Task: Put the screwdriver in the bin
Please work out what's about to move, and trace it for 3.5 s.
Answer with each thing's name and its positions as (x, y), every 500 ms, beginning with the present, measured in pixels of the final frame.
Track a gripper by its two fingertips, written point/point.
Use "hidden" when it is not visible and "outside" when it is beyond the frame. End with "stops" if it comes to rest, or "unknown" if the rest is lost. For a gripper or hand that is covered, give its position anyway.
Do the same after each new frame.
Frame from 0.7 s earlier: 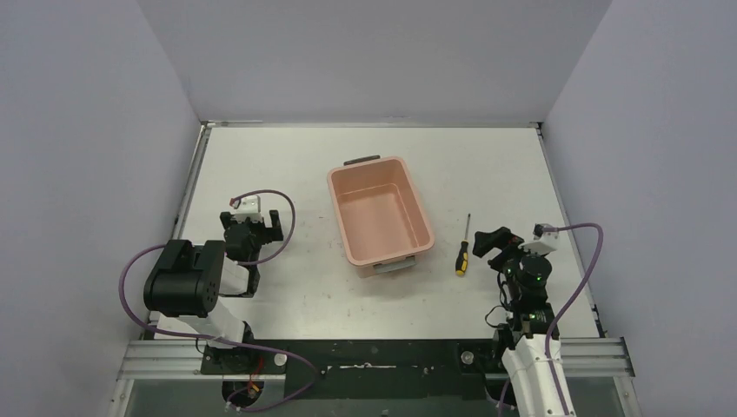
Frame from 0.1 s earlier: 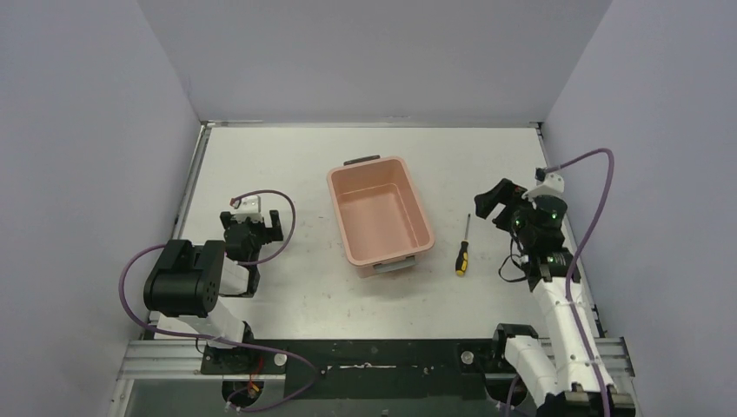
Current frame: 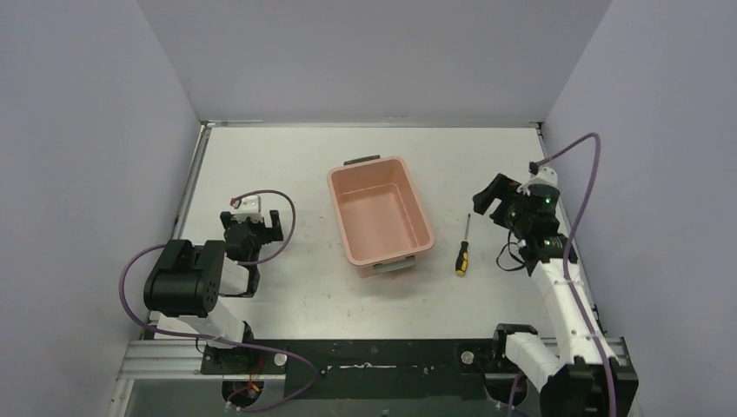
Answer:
black and yellow screwdriver: (463, 245) (469, 221) (474, 196) (435, 187) (377, 217) (376, 232) stops
right gripper: (476, 211)/(494, 221) (474, 204)/(489, 210) (473, 197)/(484, 200) (431, 200)/(440, 200) (375, 227)/(385, 225) (369, 236)/(384, 233) (389, 209)/(411, 208) (463, 198)/(482, 205)

